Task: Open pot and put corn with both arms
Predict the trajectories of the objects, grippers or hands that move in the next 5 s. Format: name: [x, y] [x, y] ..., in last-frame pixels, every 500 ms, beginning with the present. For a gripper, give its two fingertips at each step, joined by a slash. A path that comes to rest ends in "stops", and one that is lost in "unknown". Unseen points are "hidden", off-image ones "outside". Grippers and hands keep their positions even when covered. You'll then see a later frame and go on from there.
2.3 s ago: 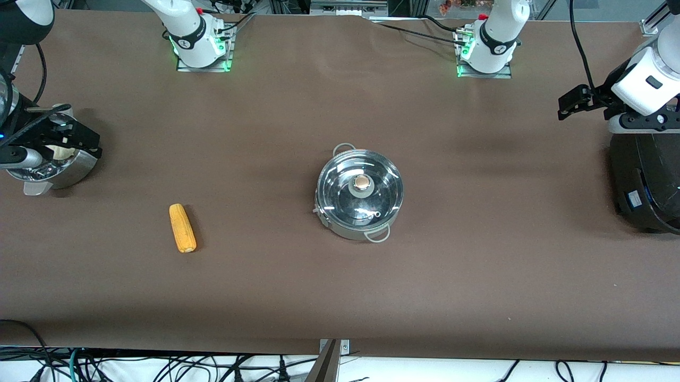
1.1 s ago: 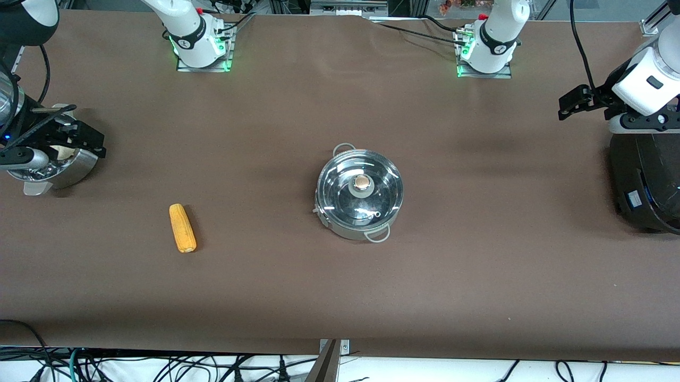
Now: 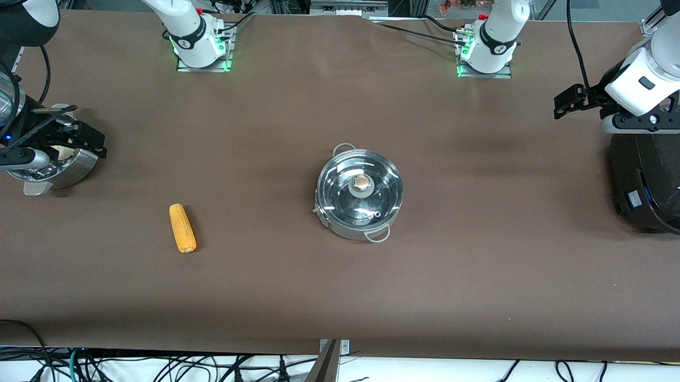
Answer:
robot's left gripper: [557, 114]/[600, 114] [540, 108]/[582, 110] [465, 110]/[505, 116] [389, 146]/[426, 149] [346, 176]/[379, 179] [339, 179]/[370, 182] [345, 176]/[377, 180] [345, 176]/[377, 180] [348, 178]/[377, 181] [351, 180]/[375, 182] [349, 183]/[373, 186]
robot's right gripper: [59, 156]/[102, 154] [61, 155]/[105, 152] [69, 161]/[111, 159] [91, 185]/[130, 181] [127, 213]/[162, 207] [150, 237]/[181, 229] [158, 241]/[187, 231] [167, 239]/[195, 229] [166, 239]/[192, 229] [177, 239]/[188, 234] [180, 238]/[188, 235]

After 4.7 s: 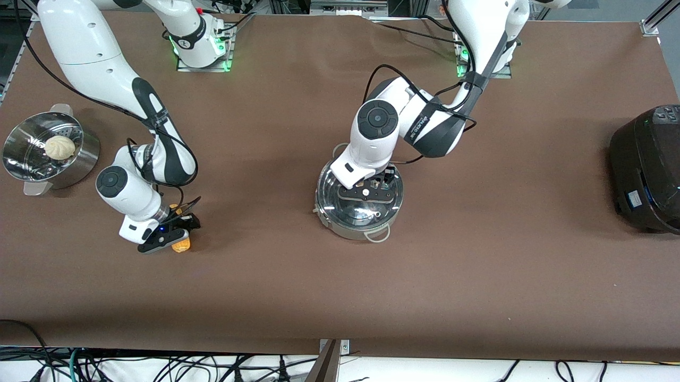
yellow corn cob: [178, 228] [178, 228] [178, 228] [176, 225] [171, 217] [166, 209] [203, 200] [251, 191] [299, 182] [334, 187] [345, 195]
glass pot lid with knob: [360, 189] [360, 189] [360, 189] [377, 189] [419, 190] [461, 191] [478, 195] [489, 200] [501, 205] stops
robot's left gripper: [351, 180]/[375, 182] [349, 183]/[373, 186] [353, 184]/[370, 186] [353, 184]/[370, 186] [366, 166]/[384, 167] [444, 181]/[463, 185] [515, 190]/[533, 198] [512, 197]/[528, 205] [504, 200]/[518, 207] stops
robot's right gripper: [179, 238]/[188, 235] [181, 238]/[188, 235] [182, 239]/[189, 236] [178, 237]/[185, 234] [171, 232]/[178, 229] [164, 219]/[171, 216] [206, 209]/[213, 208] [256, 189]/[262, 189] [300, 179]/[306, 180] [332, 183]/[337, 184] [344, 193]/[349, 194]

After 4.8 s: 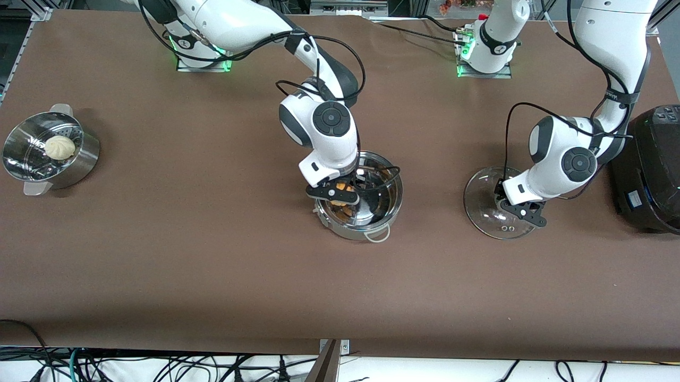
robot's left gripper: [501, 197]/[515, 204] [498, 194]/[520, 205] [497, 193]/[523, 206] [501, 191]/[529, 205] [524, 169]/[555, 184] [554, 139]/[591, 155] [577, 115]/[619, 132] [594, 142]/[640, 148] [591, 132]/[637, 129] [593, 130]/[635, 127] [588, 125]/[631, 121]
robot's right gripper: [340, 188]/[345, 189] [347, 197]/[352, 198] [347, 200]/[353, 201] [338, 198]/[364, 202] [334, 195]/[362, 200] [333, 191]/[362, 197] [338, 176]/[369, 181] [324, 165]/[357, 170] [276, 173]/[313, 176] [207, 188]/[248, 188] [135, 198]/[181, 197]

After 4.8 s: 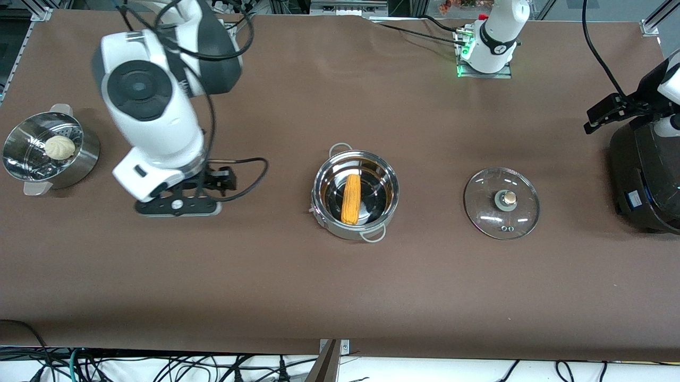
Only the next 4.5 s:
robot's right gripper: [179, 192]/[222, 192] [89, 197]/[134, 195] [46, 169]/[92, 168] [43, 141]/[87, 140] [43, 152]/[85, 152] [35, 145]/[79, 145] [31, 140]/[73, 142] [38, 135]/[81, 135] [41, 136]/[84, 136] [46, 139]/[88, 139]

